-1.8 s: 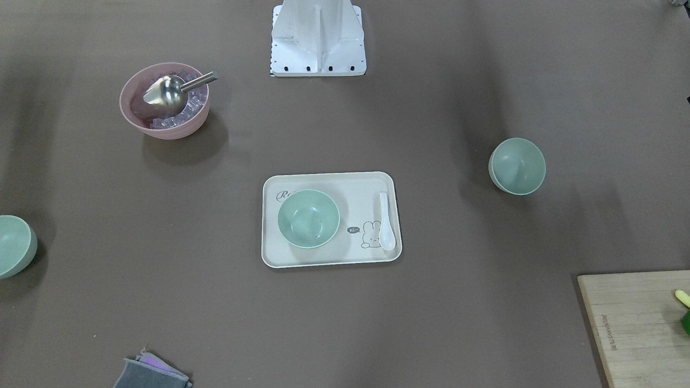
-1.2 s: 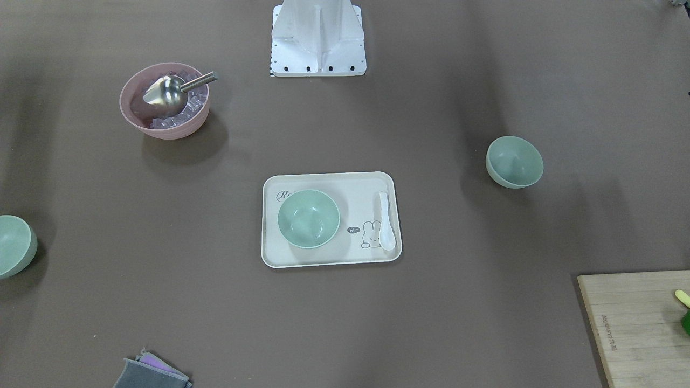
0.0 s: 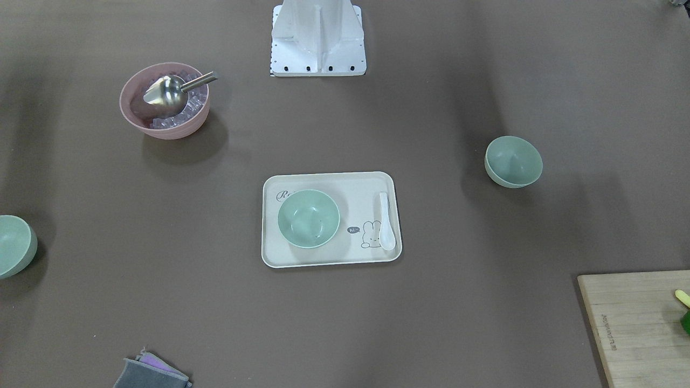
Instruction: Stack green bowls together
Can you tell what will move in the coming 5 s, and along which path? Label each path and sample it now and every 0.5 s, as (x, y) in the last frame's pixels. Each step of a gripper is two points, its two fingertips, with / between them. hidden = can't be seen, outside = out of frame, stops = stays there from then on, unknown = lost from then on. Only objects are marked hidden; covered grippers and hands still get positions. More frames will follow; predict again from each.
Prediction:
green bowl: (3, 247) (3, 247) (3, 247) (9, 245) (17, 243) (31, 240) (113, 219) (188, 201) (229, 194) (271, 188) (286, 198)
green bowl: (513, 162) (513, 162) (513, 162) (513, 162) (513, 162) (513, 162) (513, 162) (513, 162) (510, 162) (507, 162) (494, 158)
robot's left gripper: outside outside outside outside outside outside/(680, 97) (635, 123)/(607, 128) (563, 140)/(538, 145) (542, 152)/(523, 157) (524, 153)/(523, 153) (510, 146)/(509, 146)
robot's right gripper: outside outside outside outside outside (1, 245)/outside (66, 223)/(64, 223) (172, 197)/(171, 196) (223, 186)/(221, 186) (253, 185)/(252, 184) (275, 201)/(274, 200)

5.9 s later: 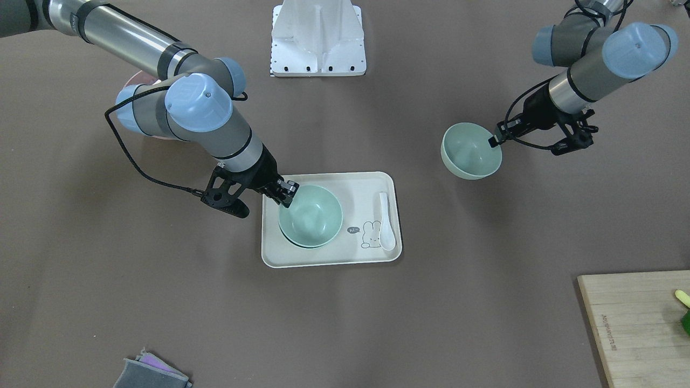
green bowl: (471, 151) (398, 156) (365, 169) (335, 183) (306, 197) (306, 205) (309, 212) stops
robot's left gripper: (489, 145)/(487, 145) (423, 148)/(422, 148) (356, 167)/(354, 167) (333, 176)/(332, 177) (329, 189)/(328, 190) (342, 194)/(322, 199) (406, 198)/(375, 209) (528, 165)/(490, 165) (650, 138)/(609, 130) (679, 121)/(638, 114) (684, 121)/(643, 115)
robot's right gripper: (290, 205)/(282, 203) (275, 200)/(246, 191) (178, 199)/(146, 191) (143, 194)/(111, 187) (137, 190)/(105, 184) (136, 188)/(104, 183) (117, 185)/(84, 181) (51, 174)/(15, 177) (8, 162)/outside outside outside

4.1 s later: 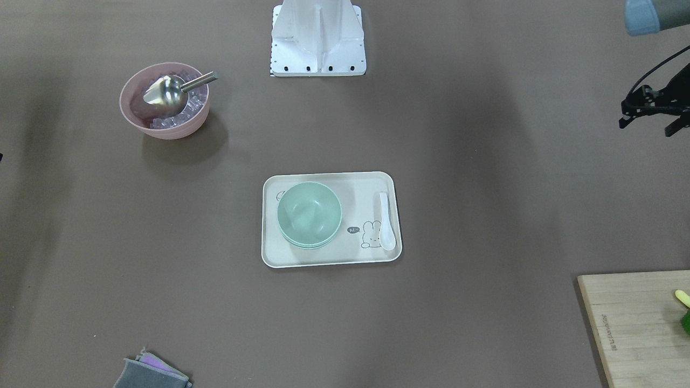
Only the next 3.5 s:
robot's left gripper: (664, 133)/(622, 125) (679, 121)/(639, 114) (686, 121)/(645, 114) outside/(666, 114) outside/(688, 108) outside/(689, 108) outside outside
robot's right gripper: (2, 160)/outside outside outside stops

